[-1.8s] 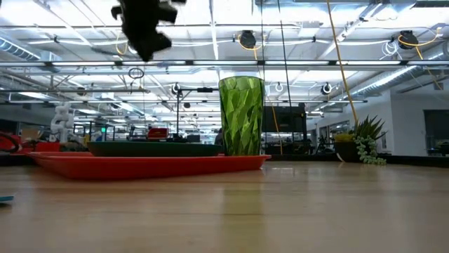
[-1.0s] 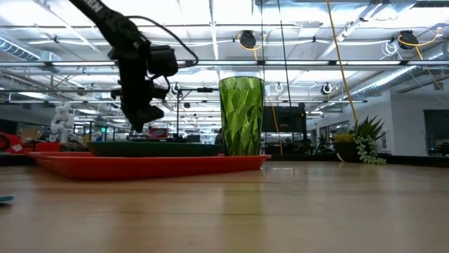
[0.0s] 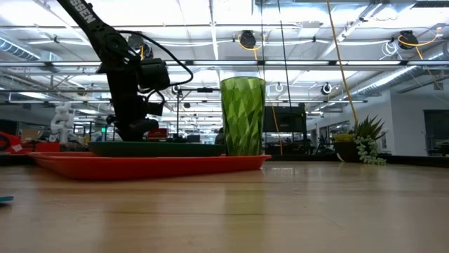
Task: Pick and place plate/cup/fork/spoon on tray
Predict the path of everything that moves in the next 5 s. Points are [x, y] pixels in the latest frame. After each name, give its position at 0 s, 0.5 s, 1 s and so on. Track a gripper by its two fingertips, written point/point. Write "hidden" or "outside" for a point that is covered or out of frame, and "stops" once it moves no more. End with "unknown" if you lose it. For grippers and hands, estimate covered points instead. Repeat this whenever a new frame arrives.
metal spoon with teal handle: [1, 200] [1, 200] [1, 200] [1, 200] [1, 200] [1, 200] [1, 200] [1, 200] [1, 200] [14, 162] [29, 114]
robot's left gripper: [139, 155]/[140, 155] [138, 155]/[140, 156] [137, 150]/[138, 151] [130, 104]/[132, 104] [112, 91]/[113, 89] [34, 69]/[28, 64] outside outside outside outside outside

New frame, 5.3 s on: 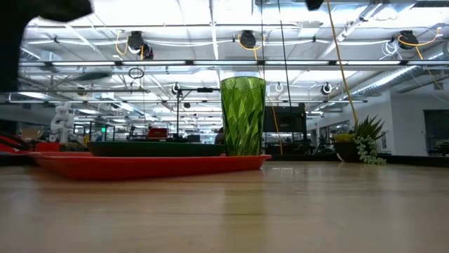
metal spoon with teal handle: [39, 86] [119, 45] [153, 55] [163, 53] [157, 50] hidden hidden hidden hidden [184, 2] hidden
robot's left gripper: [5, 92]/[3, 92] [118, 55]/[117, 55] [145, 62]/[144, 62] [154, 60]/[154, 60] [155, 58]/[155, 58] [168, 48]/[163, 52] outside outside outside outside outside
robot's right gripper: outside outside/[234, 9] [234, 7]/[235, 39] [206, 36]/[211, 65] [207, 55]/[208, 59] [209, 38]/[209, 38] outside outside outside outside outside

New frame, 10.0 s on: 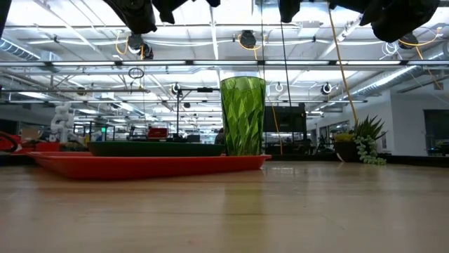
metal spoon with teal handle: hidden hidden [171, 35] [140, 92] [131, 128] [133, 142] hidden hidden hidden hidden hidden
robot's left gripper: outside outside [173, 24]/[173, 24] [143, 95]/[143, 95] [126, 134]/[126, 134] [122, 150]/[123, 150] [129, 153]/[129, 154] [127, 153]/[130, 154] [135, 122]/[138, 122] [152, 84]/[154, 83] [154, 96]/[155, 95]
robot's right gripper: outside outside [263, 6]/[269, 2] [262, 24]/[267, 20] [262, 30]/[267, 25] [262, 34]/[266, 29] [262, 34]/[266, 29] [263, 31]/[266, 27] [272, 20]/[272, 20] [284, 26]/[284, 26] [293, 52]/[293, 52]

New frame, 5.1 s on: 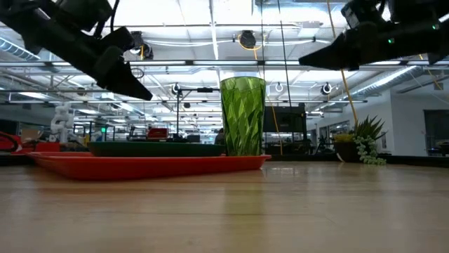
robot's left gripper: [153, 97]/[154, 97] [149, 97]/[149, 97] [149, 79]/[149, 79] [149, 77]/[149, 76] [152, 69]/[152, 68] [152, 69]/[152, 68] [137, 67]/[137, 65] [128, 80]/[128, 80] [122, 71]/[122, 71] [111, 63]/[111, 62] [109, 60]/[108, 60]
robot's right gripper: [298, 57]/[298, 57] [319, 53]/[319, 53] [332, 51]/[332, 51] [343, 52]/[343, 52] [349, 57]/[349, 57] [344, 64]/[344, 64] stops

